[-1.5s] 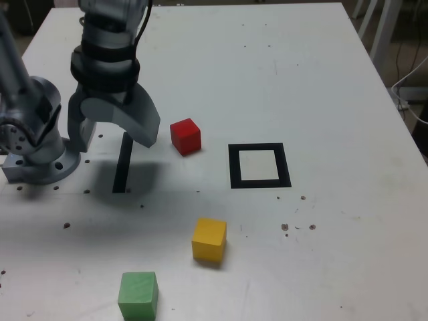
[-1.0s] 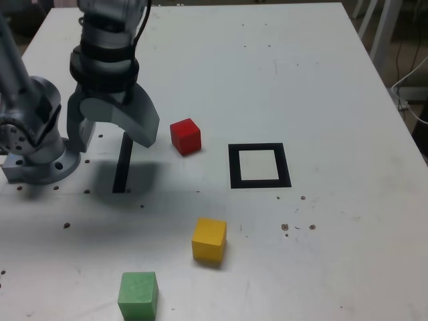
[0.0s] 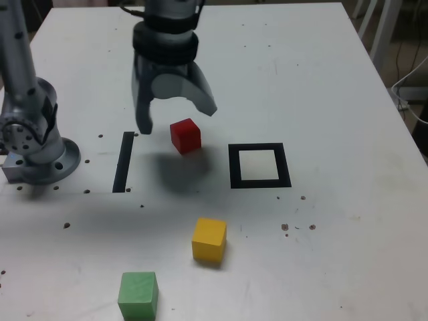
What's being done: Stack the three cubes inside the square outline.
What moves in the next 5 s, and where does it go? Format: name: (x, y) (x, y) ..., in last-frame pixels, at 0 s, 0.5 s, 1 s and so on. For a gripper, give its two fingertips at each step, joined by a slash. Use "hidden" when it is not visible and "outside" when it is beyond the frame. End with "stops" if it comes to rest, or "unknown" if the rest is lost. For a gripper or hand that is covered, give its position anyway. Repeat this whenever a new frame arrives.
red cube: (186, 137) (186, 137) (186, 137) (190, 138) (196, 140) (209, 142) (235, 145) (247, 148) (254, 152) (259, 156) (260, 157)
gripper: (205, 128)/(148, 125) (208, 138)/(155, 133) (195, 149)/(165, 144) (189, 149)/(173, 146) (189, 149)/(173, 146) (215, 154)/(198, 150) (242, 157)/(225, 153) (252, 161)/(235, 157) (259, 165)/(242, 160) (295, 174)/(241, 159) (293, 170)/(236, 155)

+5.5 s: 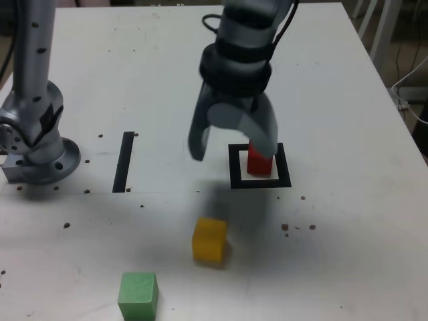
yellow cube: (209, 240) (209, 240) (209, 240) (209, 240) (205, 239) (202, 215) (227, 165) (253, 131) (260, 132) (263, 134) (265, 137)
gripper: (265, 168)/(204, 151) (242, 214)/(175, 192) (237, 255)/(175, 230) (202, 257)/(183, 248) (202, 257)/(183, 249) (204, 233)/(186, 225) (235, 179)/(216, 173) (258, 147)/(240, 142) (265, 147)/(248, 143) (267, 149)/(250, 144) (299, 158)/(248, 144)

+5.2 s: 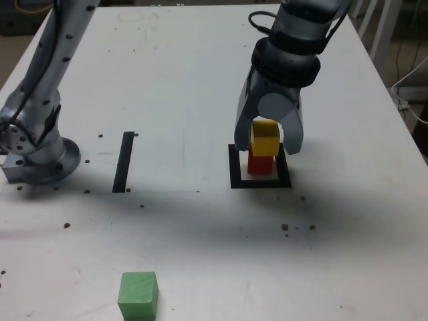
green cube: (138, 297) (138, 297) (138, 297) (138, 297) (138, 297) hidden (138, 297) hidden hidden (184, 182) (235, 122)
gripper: (303, 159)/(246, 143) (276, 143)/(213, 127) (216, 204)/(146, 179) (159, 266)/(82, 239) (157, 312)/(83, 284) outside/(90, 301) (127, 310)/(106, 300) (124, 308)/(104, 299) (135, 278)/(115, 269) (187, 190)/(167, 183) (244, 135)/(224, 131)

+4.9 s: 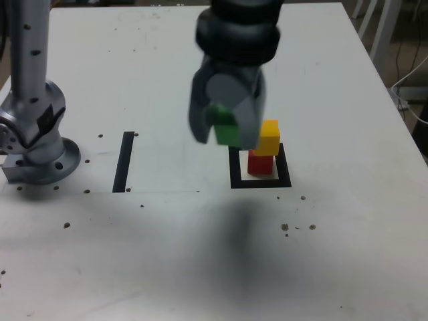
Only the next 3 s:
green cube: (229, 125) (260, 111) (268, 111) (268, 117) (268, 122) stops
gripper: (235, 144)/(215, 138) (268, 125)/(249, 121) (275, 127)/(256, 123) (281, 134)/(254, 128) (303, 142)/(247, 128) (295, 110)/(230, 98) (210, 112)/(146, 100)

